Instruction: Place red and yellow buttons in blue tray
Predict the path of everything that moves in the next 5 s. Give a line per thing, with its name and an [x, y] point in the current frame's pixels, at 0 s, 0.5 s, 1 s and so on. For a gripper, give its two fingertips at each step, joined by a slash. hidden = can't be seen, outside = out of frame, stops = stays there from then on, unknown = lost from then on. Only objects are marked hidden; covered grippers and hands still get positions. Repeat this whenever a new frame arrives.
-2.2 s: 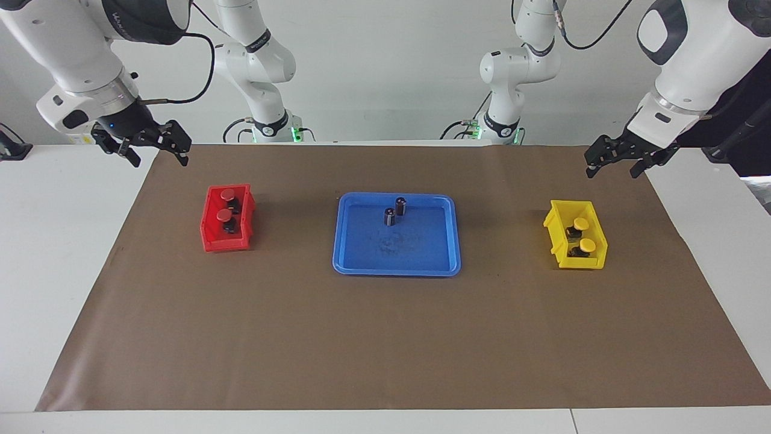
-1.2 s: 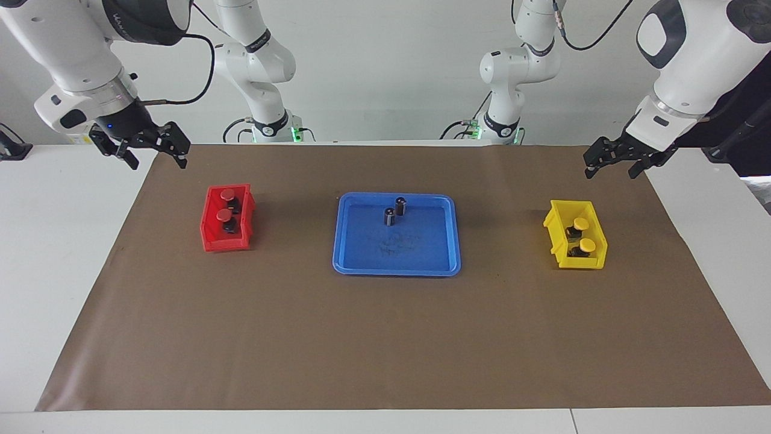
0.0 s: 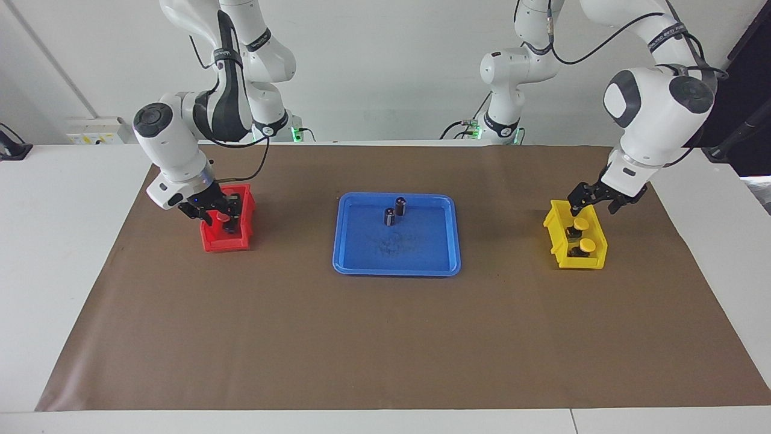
red push button: [228, 221] [228, 221] [228, 221] [228, 221] [228, 221] [226, 219] [230, 217] [278, 217] [369, 227] [383, 236] [386, 239]
yellow push button: [582, 248] [582, 248] [582, 248] [582, 248] [582, 248] [588, 245] [593, 239] [567, 241] [526, 241] [520, 243] [497, 244]
robot's left gripper: [576, 214]/[611, 211] [578, 232]/[606, 229] [580, 245]/[602, 243] [577, 251]/[599, 248] [579, 251]/[595, 249] [584, 249]/[598, 247] [597, 237]/[613, 235] [555, 241]/[569, 237] [520, 241]/[535, 237] [517, 241]/[532, 237] [499, 245]/[513, 241]
robot's right gripper: [212, 224]/[235, 222] [214, 222]/[237, 220] [213, 220]/[236, 218] [214, 220]/[237, 217] [216, 219]/[238, 216] [216, 218]/[230, 216] [208, 210]/[223, 208] [291, 213]/[307, 213] [365, 224]/[381, 224] [378, 233]/[392, 233] [371, 235]/[399, 235]

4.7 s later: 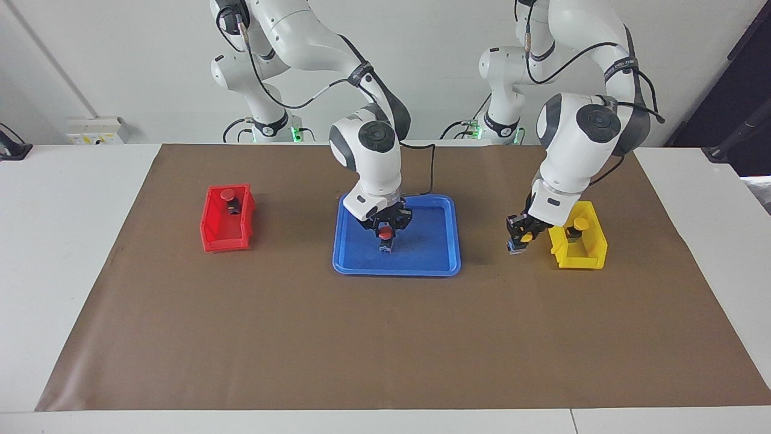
yellow push button: [519, 244] [483, 244] [436, 239] [416, 240] stops
robot's left gripper: [517, 242]/[531, 238] [477, 245]/[491, 241] [428, 240]/[443, 237] [409, 242]/[423, 239] [405, 242]/[426, 237] [442, 236]/[467, 227] [537, 235]/[572, 225] [586, 181]/[625, 178] [605, 155]/[646, 155] [595, 188]/[632, 188] [589, 207]/[622, 207]
robot's right gripper: [378, 235]/[392, 235] [358, 234]/[393, 234] [254, 210]/[291, 210] [205, 201]/[239, 198] [208, 199]/[234, 195] [213, 204]/[237, 201] [215, 202]/[238, 199] stops

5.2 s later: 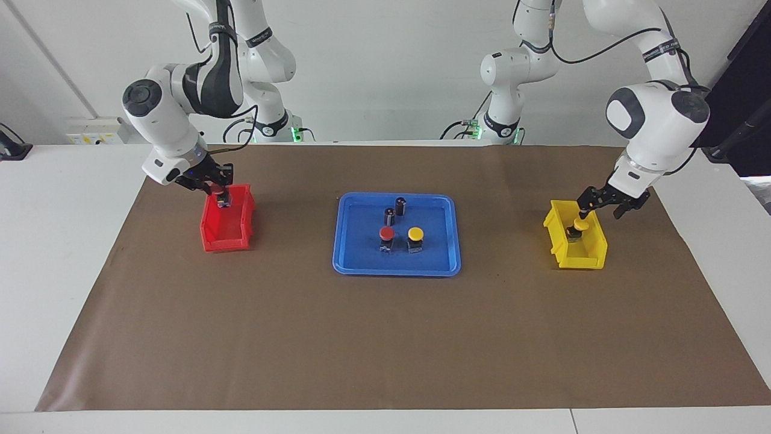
red push button: [220, 194] [288, 201] [348, 209] [348, 227] [352, 234] [353, 242] stops
yellow push button: [577, 228] [577, 228] [577, 228] [577, 228] [577, 228] [577, 228] [548, 224] [494, 222] [448, 225] [442, 234] [440, 237]
robot's left gripper: [583, 219]/[615, 219] [573, 227]/[596, 227] [570, 226]/[592, 225] [571, 227]/[593, 226] [572, 228]/[594, 226] [574, 230]/[588, 228] [587, 213]/[602, 212] [487, 222]/[502, 220] [441, 227]/[456, 225] [436, 235]/[450, 233] [434, 239]/[448, 237]
robot's right gripper: [210, 193]/[225, 190] [246, 187]/[263, 186] [348, 210]/[364, 209] [340, 225]/[355, 225] [343, 233]/[358, 232] [344, 239]/[360, 239] [310, 239]/[346, 240] [219, 206]/[260, 212] [140, 156]/[184, 159] stops

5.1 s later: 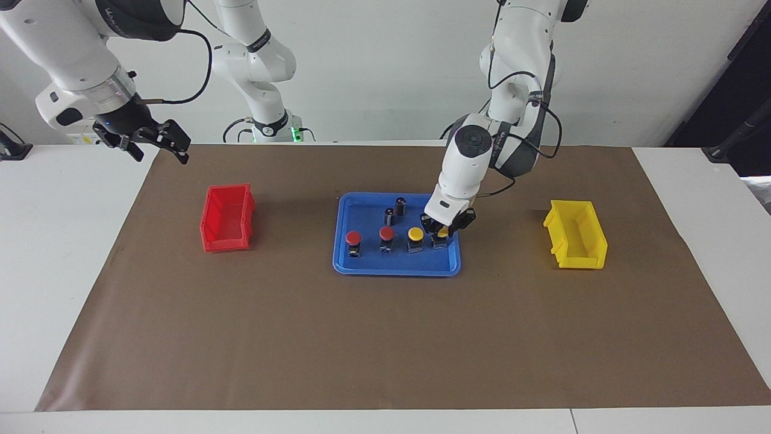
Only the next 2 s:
robot's left gripper: [434, 239]/[448, 237] [432, 236]/[450, 233] [438, 215]/[471, 209] [521, 206]/[559, 203] [589, 175]/[629, 175]

